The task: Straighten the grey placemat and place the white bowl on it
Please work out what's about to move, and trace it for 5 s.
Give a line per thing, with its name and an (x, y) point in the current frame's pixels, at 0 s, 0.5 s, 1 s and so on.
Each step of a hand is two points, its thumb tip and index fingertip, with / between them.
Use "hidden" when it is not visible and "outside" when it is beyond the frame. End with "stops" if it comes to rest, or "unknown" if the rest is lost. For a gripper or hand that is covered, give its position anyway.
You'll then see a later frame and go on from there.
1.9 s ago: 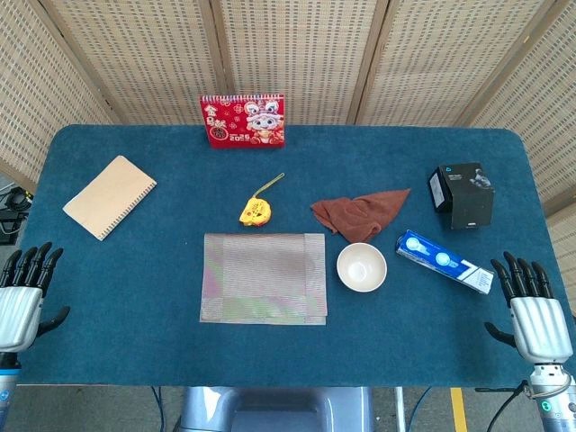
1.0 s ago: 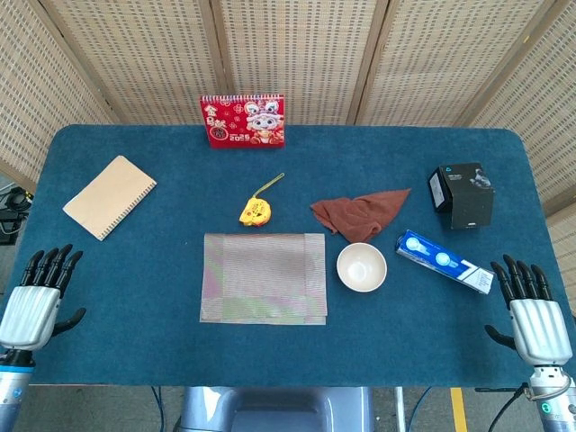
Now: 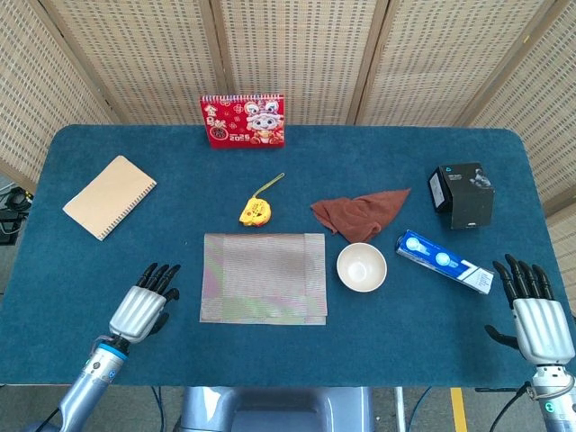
grey woven placemat: (264, 279) (264, 279) (264, 279) (264, 279) (264, 279) (264, 279) (263, 278) (263, 276) (262, 273) (258, 265) (262, 253)
left robot hand: (167, 314)/(176, 297) (189, 313)/(198, 300) (199, 318)/(207, 306) (205, 317)/(210, 309) (206, 315)/(209, 310) (206, 313)/(208, 310) (207, 302)/(210, 298) (212, 255)/(213, 249) (212, 209)/(214, 203) (211, 180)/(212, 174) (208, 177)/(210, 169)
right robot hand: (486, 327)/(494, 262) (488, 325)/(497, 261) (489, 325)/(499, 260) (487, 326)/(498, 261) (487, 326)/(498, 261) (487, 326)/(498, 261) (490, 325)/(501, 260) (497, 321)/(511, 257) (496, 320)/(508, 257) (500, 319)/(514, 255) (500, 319)/(515, 255)

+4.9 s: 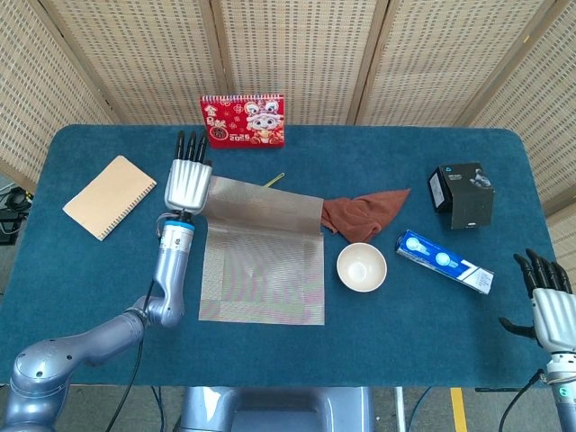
left robot hand: (209, 178)/(211, 172) (203, 170)/(206, 158) (192, 169)/(198, 145) (160, 203)/(165, 159) (109, 274)/(103, 217) (85, 300)/(74, 243) (80, 301)/(67, 243) (79, 299)/(65, 241) stops
right robot hand: (500, 319)/(515, 255) (500, 320)/(514, 256) (499, 321)/(512, 257) (492, 326)/(502, 261) (482, 331)/(488, 267) (471, 336)/(470, 280) (443, 331)/(437, 290) (413, 317)/(405, 282) (384, 305)/(376, 274) (372, 302)/(367, 282) (370, 300)/(369, 293)

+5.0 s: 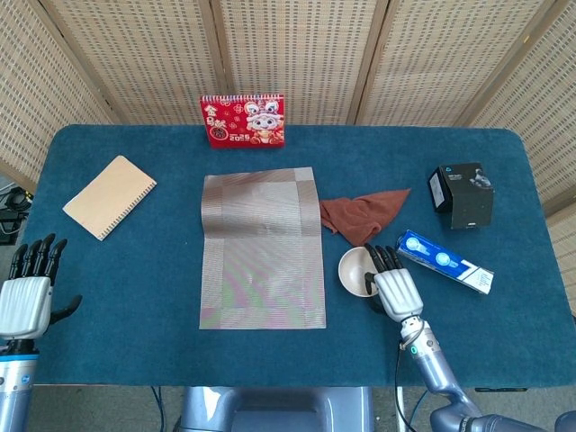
white bowl: (364, 272) (369, 273) (376, 272) (407, 274) (425, 287) (440, 298) (454, 303) (459, 306) stops
left robot hand: (80, 296)/(66, 240) (81, 296)/(67, 240) (82, 296)/(68, 240) (80, 294)/(65, 239) (77, 294)/(61, 238) (76, 294)/(60, 239) (75, 294)/(59, 239) (74, 294)/(57, 238) (72, 293)/(54, 238) (68, 291)/(46, 235) (60, 287)/(34, 231)
right robot hand: (370, 300)/(369, 293) (373, 302)/(373, 294) (379, 302)/(379, 293) (407, 304)/(407, 296) (426, 319)/(427, 310) (442, 329)/(443, 321) (457, 333)/(458, 324) (459, 334)/(458, 311) (451, 329)/(444, 288) (388, 324)/(373, 268) (353, 328)/(334, 274)

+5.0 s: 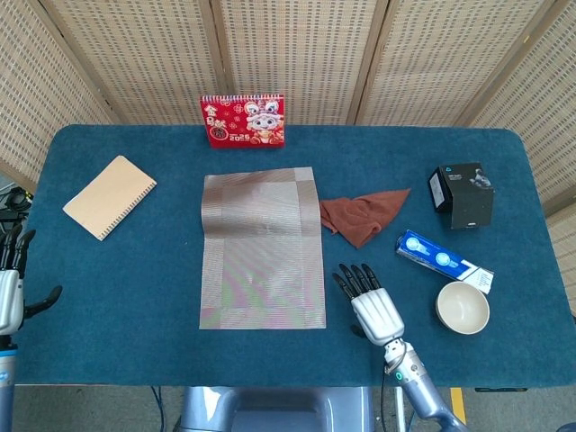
right robot hand: (353, 328)/(334, 274) (343, 335)/(326, 281) (333, 337)/(318, 283) (326, 334)/(312, 279) (318, 329)/(305, 275) (312, 325)/(299, 278) (308, 323)/(297, 294) (306, 319)/(300, 302) (308, 319)/(303, 305) (315, 316)/(312, 303) (328, 307)/(328, 293)

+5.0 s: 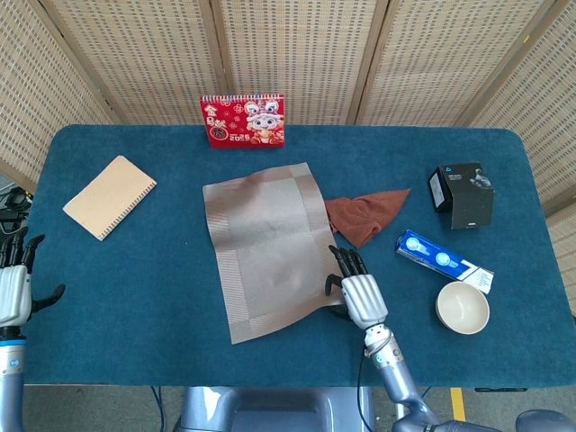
grey woven placemat: (273, 249) (292, 250) (315, 244) (331, 239) (340, 243) (343, 247) stops
left robot hand: (64, 286)/(44, 236) (66, 286)/(46, 237) (66, 287)/(48, 237) (67, 287)/(49, 238) (68, 287)/(50, 238) (71, 287)/(53, 237) (80, 287)/(65, 234) (118, 273)/(115, 219) (170, 254)/(182, 205) (210, 244)/(226, 203) (239, 238)/(254, 206)
right robot hand: (328, 307)/(328, 293) (363, 285)/(363, 274) (391, 256)/(393, 247) (411, 235)/(414, 225) (429, 231)/(440, 198) (451, 260)/(466, 204) (474, 292)/(490, 232) (484, 302)/(503, 242) (490, 300)/(510, 239) (494, 297)/(517, 236) (496, 295)/(521, 234)

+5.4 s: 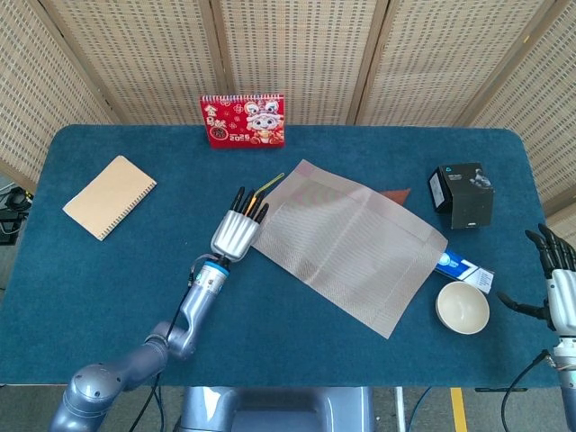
grey woven placemat: (343, 247) (347, 246) (347, 246) (347, 246) (347, 246) (336, 249) (308, 254) (287, 263) (283, 278) (282, 290) (282, 293)
left robot hand: (253, 236)/(267, 204) (262, 234)/(275, 211) (262, 233)/(269, 220) (262, 232)/(267, 223) (261, 232)/(266, 223) (248, 231)/(253, 224) (219, 237)/(225, 229) (196, 264)/(201, 256) (196, 302)/(202, 294) (202, 332)/(208, 323) (204, 341)/(212, 332)
right robot hand: (499, 293)/(527, 231) (499, 293)/(527, 230) (497, 293)/(525, 231) (495, 293)/(523, 232) (494, 293)/(522, 232) (493, 294)/(520, 233) (489, 297)/(515, 235) (485, 300)/(509, 238) (482, 302)/(504, 240) stops

